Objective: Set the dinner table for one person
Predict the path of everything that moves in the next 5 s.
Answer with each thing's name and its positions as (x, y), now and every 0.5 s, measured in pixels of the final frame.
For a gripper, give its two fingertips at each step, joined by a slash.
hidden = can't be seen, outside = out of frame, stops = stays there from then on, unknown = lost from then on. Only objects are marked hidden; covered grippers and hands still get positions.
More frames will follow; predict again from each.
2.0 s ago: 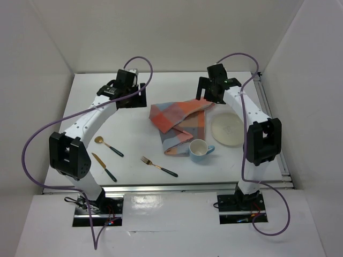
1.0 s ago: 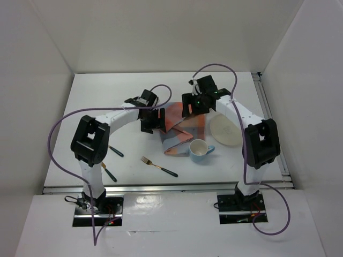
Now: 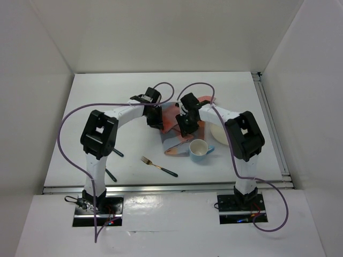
checkered cloth placemat: (182, 124) (182, 121) (168, 106) (157, 104) (158, 108) (158, 108) (158, 108) (157, 106) (155, 100) (152, 93) (162, 89)
robot's left gripper: (161, 129)/(163, 128) (161, 114)/(161, 114) (135, 81)/(135, 81) (118, 116)/(124, 102) (112, 117)/(118, 113) (112, 124)/(127, 120) (116, 123)/(116, 123) (115, 122)/(115, 122) (112, 97)/(112, 97) (97, 69)/(97, 69) (109, 61)/(109, 61)
robot's right gripper: (182, 136)/(187, 134) (187, 131)/(187, 131) (186, 98)/(186, 98) (178, 125)/(187, 121) (182, 111)/(190, 110) (190, 122)/(202, 125) (189, 133)/(200, 138) (191, 135)/(191, 135) (192, 106)/(192, 106) (205, 76)/(205, 76) (209, 57)/(209, 57)

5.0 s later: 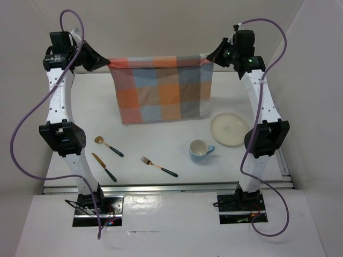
checkered cloth placemat: (162, 89) (159, 93) (157, 119) (157, 125) (158, 123) (161, 122) stops
light blue mug: (200, 150) (200, 150) (200, 150) (200, 150) (200, 150) (200, 150) (200, 150) (200, 150) (200, 150) (202, 145) (192, 103)
robot's left gripper: (108, 62)/(108, 62) (111, 84)/(111, 84) (106, 126)/(118, 115) (121, 122)/(121, 122) (129, 124)/(129, 124) (132, 122)/(132, 122) (125, 113)/(128, 112) (127, 130)/(129, 129) (124, 133)/(130, 131) (116, 111)/(128, 106) (111, 125)/(127, 118)
robot's right gripper: (209, 58)/(209, 58) (205, 86)/(205, 86) (193, 123)/(207, 127) (191, 116)/(191, 116) (195, 120)/(195, 120) (197, 118)/(197, 118) (201, 106)/(212, 109) (199, 140)/(211, 146) (201, 150)/(210, 156) (210, 149)/(210, 150) (199, 103)/(200, 103)

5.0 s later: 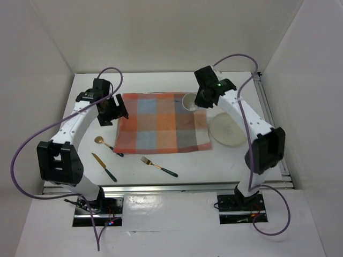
light blue mug: (192, 103) (193, 100) (193, 97) stops
gold fork with dark handle: (159, 167) (159, 167) (159, 167) (159, 167) (159, 167) (159, 167) (159, 167) (161, 165) (134, 124) (139, 117) (135, 122)
robot's left gripper: (112, 124)/(127, 117) (103, 139)/(117, 130) (98, 147)/(111, 136) (99, 151)/(111, 141) (99, 141)/(111, 130) (108, 143)/(123, 136) (94, 125)/(109, 116) (85, 118)/(99, 107) (84, 115)/(98, 103) (85, 121)/(100, 109) (87, 123)/(101, 112)
robot's right gripper: (200, 105)/(201, 105) (199, 99)/(200, 99) (195, 95)/(204, 98) (191, 94)/(204, 98) (200, 95)/(216, 101) (170, 151)/(183, 145) (163, 172)/(171, 165) (167, 169)/(167, 169) (136, 132)/(138, 132) (136, 121)/(138, 122) (130, 125)/(139, 128)

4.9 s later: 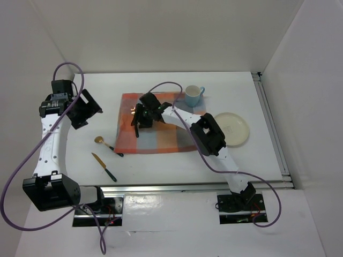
cream plate: (229, 129) (229, 129) (229, 129) (230, 131) (230, 131) (227, 129) (210, 120) (181, 114) (162, 120) stops
robot's left gripper: (87, 122)/(101, 111) (91, 134)/(104, 123) (95, 138)/(107, 126) (95, 137)/(108, 125) (96, 136)/(108, 125) (95, 135)/(108, 124) (93, 135)/(107, 124) (92, 136)/(105, 125) (92, 152)/(105, 141) (99, 169)/(110, 158) (106, 173)/(114, 164)
robot's right gripper: (131, 126)/(139, 128) (143, 121)/(157, 124) (219, 136)/(228, 147) (227, 132)/(233, 144) (230, 128)/(236, 141) (233, 141)/(239, 154) (236, 136)/(236, 136) (192, 126)/(192, 126) (177, 125)/(178, 126) (172, 120)/(186, 127) (191, 107)/(205, 115)

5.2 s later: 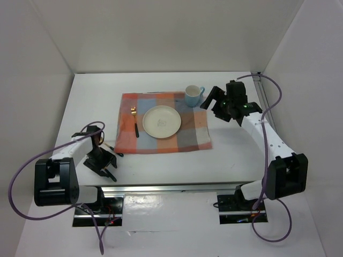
gold knife with dark handle: (105, 167) (103, 159) (146, 125) (188, 126) (192, 129) stops
gold spoon with dark handle: (109, 146) (109, 146) (109, 146) (109, 146) (109, 146) (109, 146) (109, 146) (108, 147) (108, 147) (129, 134) (183, 126)
robot's left gripper: (107, 176)/(115, 167) (108, 165)/(110, 163) (149, 133)/(152, 132) (189, 135)/(191, 135) (190, 138)/(195, 137) (188, 131)/(194, 130) (111, 144)/(120, 136) (106, 149)/(113, 142) (109, 152)/(113, 148) (117, 118)/(119, 116) (185, 132)/(188, 132)
robot's right gripper: (201, 106)/(215, 115) (208, 108)/(222, 117) (219, 108)/(234, 117) (228, 108)/(243, 118) (229, 109)/(245, 119) (230, 110)/(245, 120) (228, 110)/(244, 120) (226, 113)/(241, 122) stops

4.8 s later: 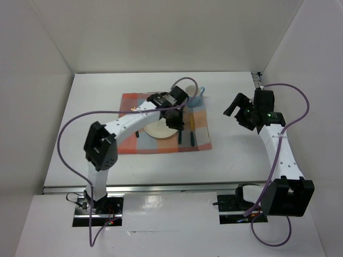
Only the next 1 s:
gold spoon with dark handle: (181, 125) (189, 126) (189, 130)
robot's left gripper: (179, 128)/(182, 128) (189, 130)/(191, 130) (183, 133)/(193, 132)

